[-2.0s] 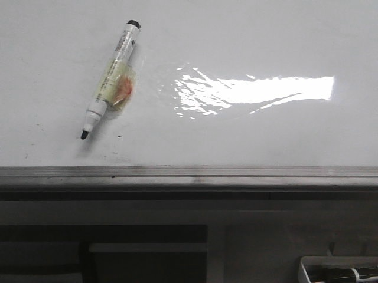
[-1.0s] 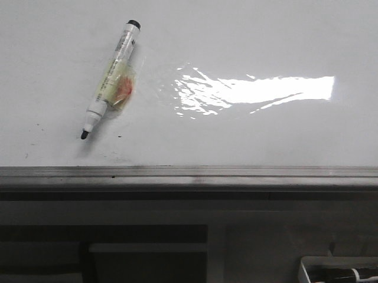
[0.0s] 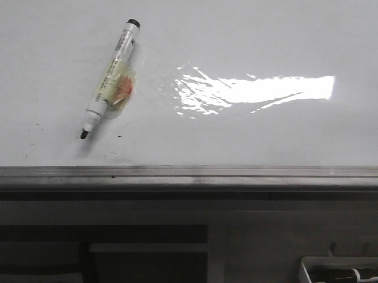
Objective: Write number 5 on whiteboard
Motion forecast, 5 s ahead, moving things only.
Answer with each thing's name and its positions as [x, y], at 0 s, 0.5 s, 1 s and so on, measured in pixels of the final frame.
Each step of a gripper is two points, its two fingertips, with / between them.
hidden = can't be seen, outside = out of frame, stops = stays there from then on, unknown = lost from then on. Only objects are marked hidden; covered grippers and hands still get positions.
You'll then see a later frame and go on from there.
white marker with taped red magnet: [112, 80] [112, 80] [112, 79] [112, 79] [135, 75] [194, 64] [205, 63] [202, 67] [199, 74] hidden hidden
robot's left gripper: outside outside [66, 70]/[86, 64] [93, 108]/[116, 108] [109, 118]/[116, 119] [163, 109]/[163, 120] [163, 109]/[163, 120] [162, 112]/[162, 123] [164, 73]/[173, 107] outside outside
robot's right gripper: outside outside outside outside outside outside [209, 26]/[236, 22] [199, 29]/[221, 29] [206, 21]/[216, 22] outside outside

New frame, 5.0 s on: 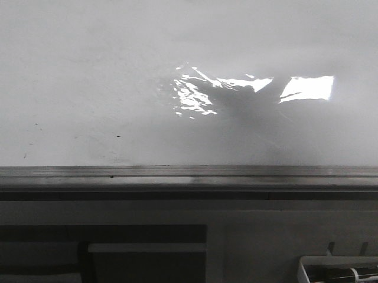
white marker with taped red magnet: hidden hidden [234, 25] [235, 53] [237, 88] [238, 97] [237, 65] [237, 34] [254, 21] [272, 8] [208, 29]
robot's left gripper: outside outside outside outside outside outside outside outside outside outside [75, 67]/[72, 82]
robot's right gripper: outside outside outside [244, 36]/[252, 34] [278, 37]/[285, 35] [232, 57]/[240, 55] [239, 3]/[247, 2] [253, 14]/[262, 14] [289, 6]/[297, 7] outside outside

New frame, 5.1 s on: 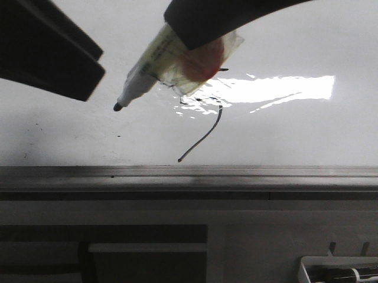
white marker with taped red magnet: [191, 34] [187, 41] [180, 40] [173, 38] [108, 48] [118, 67] [119, 67] [117, 69] [113, 69] [110, 70] [110, 70]
robot's left gripper: [103, 67]/[101, 82] [150, 98]/[152, 113] [150, 107]/[150, 113] [151, 97]/[155, 100] [106, 99]/[113, 98] [116, 121]/[123, 119] [116, 122]/[124, 119] [113, 123]/[127, 117] [113, 123]/[150, 108] outside outside

